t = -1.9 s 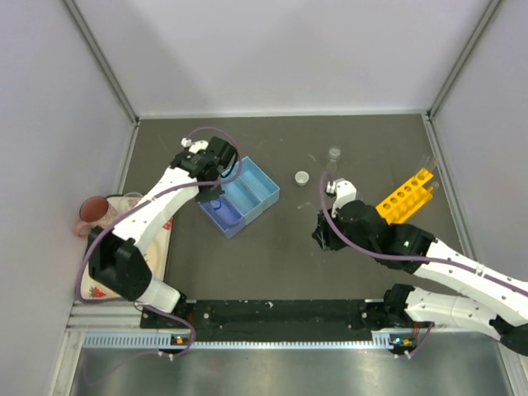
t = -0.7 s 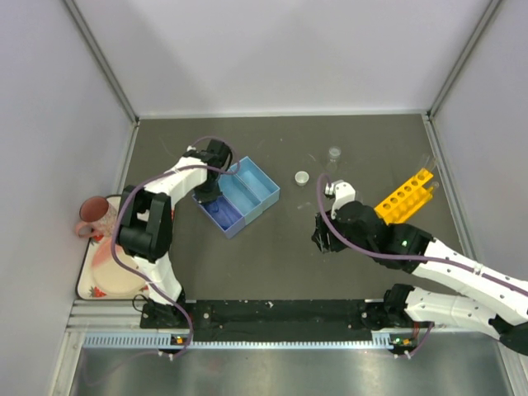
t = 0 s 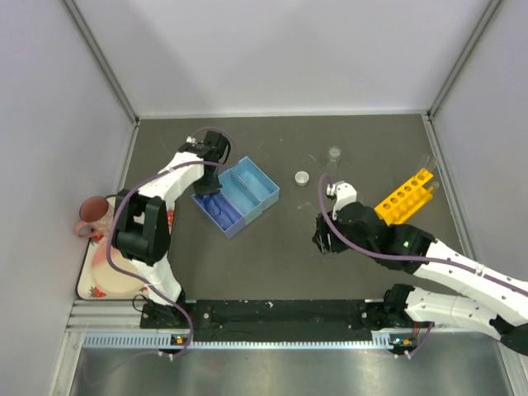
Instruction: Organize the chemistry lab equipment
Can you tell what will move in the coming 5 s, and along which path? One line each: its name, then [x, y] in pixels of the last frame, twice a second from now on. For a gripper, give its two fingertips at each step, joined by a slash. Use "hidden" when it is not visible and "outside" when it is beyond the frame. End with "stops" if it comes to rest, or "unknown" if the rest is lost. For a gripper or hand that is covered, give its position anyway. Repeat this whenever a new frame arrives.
small white crucible: [302, 178] [302, 178] [302, 178] [302, 178] [302, 178] [303, 177] [286, 165] [251, 157] [222, 177] [222, 184] [225, 184]
robot's left gripper: [201, 198]/[208, 196] [202, 176]/[217, 173] [198, 204]/[225, 206] [200, 214]/[224, 221] [201, 216]/[225, 224] [200, 215]/[225, 223] [199, 215]/[224, 223] [200, 216]/[224, 223] stops
robot's right gripper: [314, 238]/[329, 231] [310, 220]/[327, 214] [295, 169]/[311, 167] [298, 171]/[313, 172] [304, 173]/[317, 174] [307, 179]/[309, 179] [302, 176]/[302, 176] [249, 146]/[250, 146] [227, 178]/[227, 178] [226, 184]/[227, 184] [232, 182]/[232, 182]

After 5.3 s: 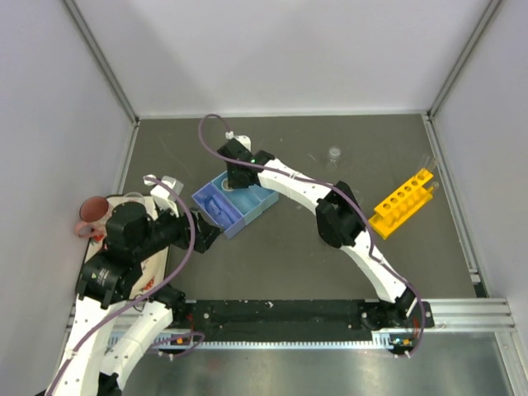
robot's left gripper: [198, 218]/[222, 227] [199, 219]/[223, 228] [199, 220]/[223, 229] [199, 220]/[223, 229] [199, 220]/[223, 229] [199, 220]/[223, 229] [205, 224]/[228, 230] [203, 220]/[229, 220] [191, 198]/[217, 191] [183, 191]/[207, 180] [187, 184]/[209, 174]
robot's right gripper: [234, 186]/[234, 186] [233, 191]/[234, 191] [230, 188]/[236, 188] [230, 181]/[237, 180] [252, 188]/[260, 186] [323, 224]/[331, 224] [340, 247]/[350, 250] [341, 241]/[350, 246] [334, 238]/[343, 243] stops

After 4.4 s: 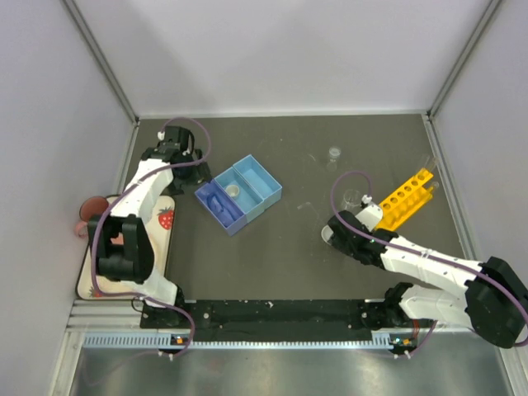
blue three-compartment organizer: [238, 195] [239, 195] [239, 195] [244, 200] [262, 211] [271, 218] [271, 219] [271, 219] [273, 220] stops
blue safety glasses: [220, 207] [221, 207] [221, 208] [228, 214] [252, 231] [267, 239] [269, 242] [269, 242] [271, 242] stops
small white crucible: [233, 191] [233, 191] [233, 192] [238, 196] [254, 209] [263, 217] [264, 219] stops
white evaporating dish: [332, 235] [331, 235] [330, 235] [327, 234] [315, 224] [297, 213] [286, 212] [283, 217] [287, 219] stops
robot's left gripper: [183, 192]/[207, 182] [186, 183]/[208, 173] [190, 188]/[211, 178] [198, 197]/[218, 188] [209, 213]/[231, 206] [217, 230]/[240, 224] [199, 225]/[223, 219] [194, 227]/[219, 222] stops
robot's right gripper: [333, 237]/[341, 241] [338, 237]/[341, 239] [339, 239]/[339, 239] [338, 238]/[338, 238] [325, 227]/[325, 227] [306, 202]/[306, 202] [294, 209]/[294, 209] [293, 214]/[293, 214] [294, 219]/[294, 219] [291, 217]/[297, 216] [303, 199]/[310, 198]

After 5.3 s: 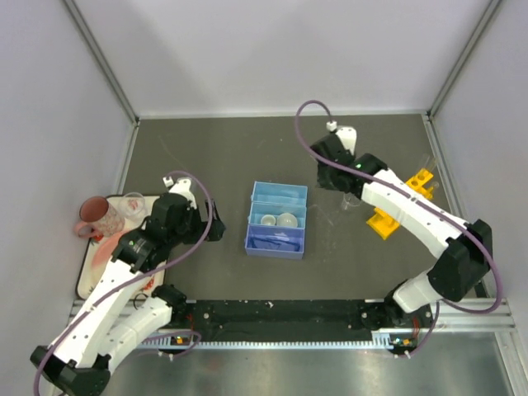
clear glass beaker: [351, 200] [351, 200] [351, 199] [350, 199] [345, 194] [325, 185] [290, 182] [290, 193] [292, 198] stops
robot's right gripper: [324, 180]/[338, 181] [342, 166]/[360, 169] [340, 185]/[358, 189] [336, 192]/[351, 195] [343, 199]/[344, 199] [314, 163]/[315, 163] [284, 179]/[285, 178] [286, 190]/[287, 190] [290, 200]/[291, 200] stops

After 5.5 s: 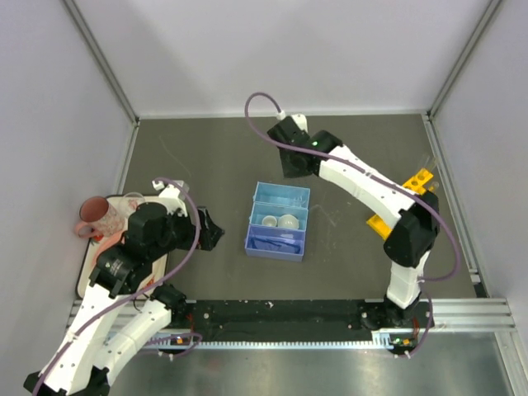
small clear glass flask: hidden hidden [333, 158] [333, 158] [333, 158] [333, 158] [327, 156] [308, 157] [275, 171] [265, 184] [266, 190]
robot's left gripper: [197, 228]/[223, 230] [197, 228]/[223, 230] [199, 226]/[225, 229] [200, 226]/[226, 230] [200, 226]/[226, 229] [200, 226]/[227, 229] [200, 225]/[226, 229] [199, 226]/[225, 230] [195, 232]/[221, 236] [192, 237]/[218, 242] [192, 237]/[217, 242]
robot's right gripper: [291, 173]/[299, 171] [322, 141]/[343, 142] [322, 151]/[347, 151] [322, 158]/[345, 158] [324, 161]/[343, 162] [327, 160]/[339, 161] [326, 160]/[338, 160] [301, 148]/[314, 147] [271, 169]/[284, 166] [263, 186]/[275, 182] [263, 193]/[276, 190]

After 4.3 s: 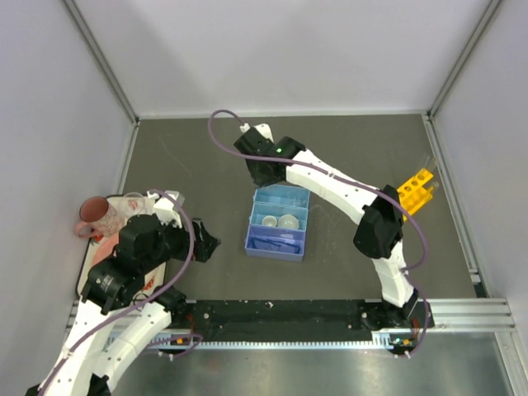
small clear glass flask: [265, 182] [266, 188] [268, 193] stops
robot's left gripper: [193, 235]/[219, 240] [192, 237]/[217, 242] [191, 236]/[217, 242] [191, 237]/[217, 242] [191, 237]/[217, 242] [191, 237]/[217, 242] [190, 237]/[216, 242] [194, 234]/[220, 238] [196, 229]/[222, 233] [197, 226]/[223, 230] [197, 225]/[223, 229]
robot's right gripper: [263, 182]/[275, 178] [263, 191]/[276, 187] [266, 199]/[278, 197] [267, 200]/[279, 200] [266, 200]/[279, 199] [266, 193]/[282, 193] [296, 191]/[315, 190] [332, 220]/[351, 217] [321, 223]/[338, 219] [320, 216]/[335, 213] [325, 214]/[331, 213]

